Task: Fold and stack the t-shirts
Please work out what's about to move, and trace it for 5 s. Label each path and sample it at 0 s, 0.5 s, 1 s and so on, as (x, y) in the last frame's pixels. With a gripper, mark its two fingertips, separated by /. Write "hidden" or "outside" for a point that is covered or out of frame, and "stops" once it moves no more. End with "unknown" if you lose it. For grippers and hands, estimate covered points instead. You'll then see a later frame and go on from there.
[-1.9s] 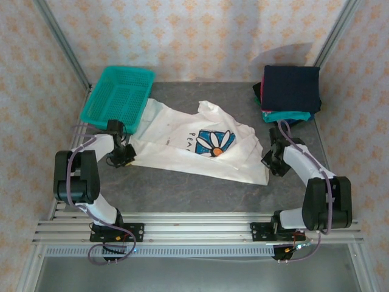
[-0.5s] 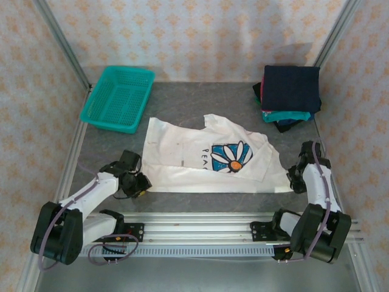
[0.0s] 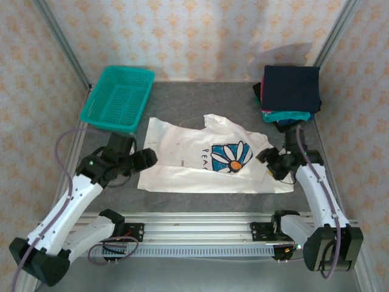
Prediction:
robot's left gripper: (139, 165)/(154, 159) (158, 146)/(175, 148) (151, 131)/(172, 135) (144, 129)/(166, 134) (140, 132)/(162, 136) (140, 139)/(163, 143) (140, 150)/(162, 153) (147, 154)/(168, 156) (164, 163)/(177, 163) (161, 181)/(171, 181) (158, 136)/(178, 133)
robot's right gripper: (260, 160)/(269, 171) (256, 182)/(263, 190) (256, 179)/(262, 185) (257, 178)/(261, 182) (257, 169)/(257, 169) (248, 151)/(248, 151) (235, 146)/(235, 146) (228, 137)/(237, 144) (254, 165)/(263, 174) (266, 175)/(277, 184) (235, 121)/(248, 127)

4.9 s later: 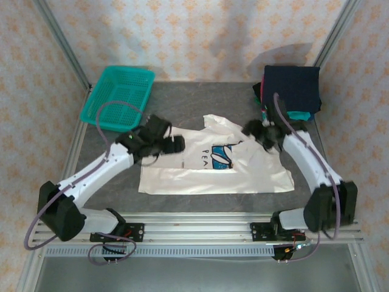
robot's left gripper: (161, 147)/(180, 145) (153, 134)/(170, 129) (148, 131)/(165, 126) (146, 129)/(162, 123) (151, 125)/(155, 124) (153, 128)/(153, 128) (156, 136)/(156, 136) (158, 139)/(158, 139) (156, 134)/(156, 134) (155, 132)/(155, 132) (153, 129)/(153, 129)
robot's right gripper: (246, 132)/(258, 141) (205, 114)/(218, 112) (205, 117)/(217, 114) (212, 118)/(215, 117) (223, 114)/(223, 114) (216, 118)/(216, 118) (194, 133)/(204, 136) (222, 106)/(229, 108) (220, 117)/(225, 119) (224, 117)/(224, 117) (237, 92)/(244, 95)

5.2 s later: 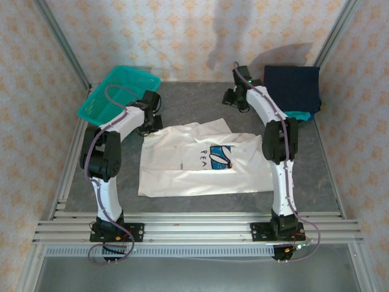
robot's left gripper: (153, 129)/(153, 129) (154, 130)/(154, 130) (154, 131)/(154, 131) (151, 127)/(151, 127) (148, 120)/(148, 120) (146, 119)/(146, 119) (142, 126)/(142, 126) (141, 146)/(141, 146) (142, 160)/(144, 160) (136, 151)/(154, 147) (157, 138)/(173, 137)
robot's right gripper: (226, 103)/(235, 106) (215, 120)/(224, 120) (220, 122)/(222, 122) (229, 112)/(229, 112) (248, 88)/(248, 88) (249, 92)/(249, 92) (262, 105)/(262, 105) (275, 141)/(275, 141) (277, 168)/(279, 169) (261, 154)/(273, 162) (240, 152)/(251, 155)

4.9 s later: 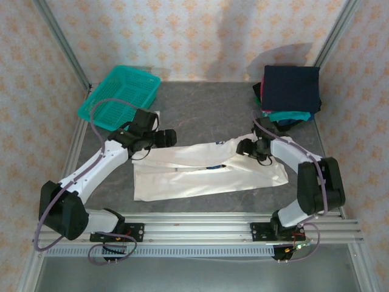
white t-shirt with daisy print: (211, 169) (211, 169) (211, 169) (211, 169) (211, 169) (211, 169) (211, 169) (211, 169) (207, 163) (201, 153) (194, 143)
robot's left gripper: (157, 139)/(173, 137) (149, 142)/(166, 141) (139, 148)/(157, 147) (132, 154)/(148, 149) (133, 156)/(145, 152) (140, 159)/(142, 158) (138, 169)/(138, 169) (126, 161)/(136, 156) (154, 150)/(160, 149) (147, 163)/(151, 162) (156, 172)/(160, 170)
robot's right gripper: (240, 151)/(252, 155) (244, 151)/(244, 151) (245, 160)/(245, 160) (240, 171)/(250, 177) (233, 153)/(245, 159) (225, 142)/(238, 147) (224, 141)/(236, 146) (228, 144)/(240, 149) (241, 147)/(251, 153) (236, 144)/(243, 149) (199, 93)/(206, 101)

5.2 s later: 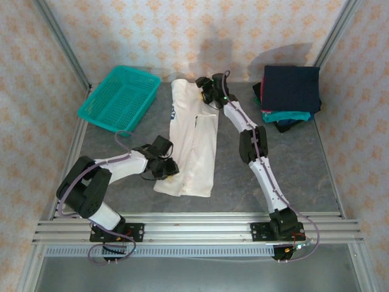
white t-shirt with daisy print: (191, 139) (194, 139) (196, 139) (196, 139) (194, 140) (193, 141) (192, 131) (192, 124) stops
robot's left gripper: (172, 175)/(176, 173) (162, 175)/(174, 169) (163, 191)/(174, 185) (168, 189)/(177, 184) (173, 188)/(173, 188) (169, 195)/(169, 195) (171, 151)/(171, 151) (169, 128)/(169, 128) (173, 120)/(174, 120) (165, 85)/(175, 77) (160, 132)/(166, 128)
robot's right gripper: (196, 83)/(200, 93) (206, 84)/(214, 95) (217, 182)/(229, 190) (212, 184)/(223, 192) (215, 189)/(215, 189) (214, 195)/(214, 195) (212, 149)/(212, 149) (214, 127)/(214, 127) (214, 119)/(215, 121) (218, 76)/(223, 84) (217, 134)/(224, 142)

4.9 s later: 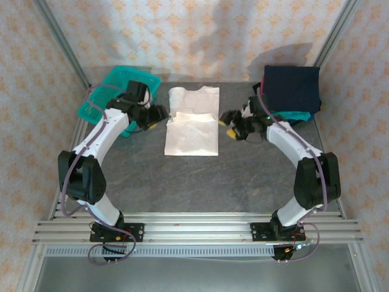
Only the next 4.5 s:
white t-shirt with daisy print: (193, 122) (193, 122) (192, 122) (192, 122) (192, 122) (193, 122) (194, 124) (195, 151) (196, 143) (198, 136)
robot's left gripper: (156, 122)/(166, 117) (175, 128)/(178, 127) (168, 111)/(173, 109) (153, 122)/(166, 117) (161, 152)/(171, 146) (163, 153)/(171, 149) (170, 152)/(170, 152) (166, 172)/(166, 172) (167, 150)/(167, 150) (170, 127)/(170, 127)
robot's right gripper: (220, 121)/(227, 131) (214, 138)/(218, 143) (214, 139)/(217, 143) (213, 139)/(222, 147) (210, 149)/(218, 156) (210, 150)/(214, 154) (214, 153)/(214, 153) (214, 181)/(214, 181) (215, 154)/(215, 154) (221, 131)/(221, 131)

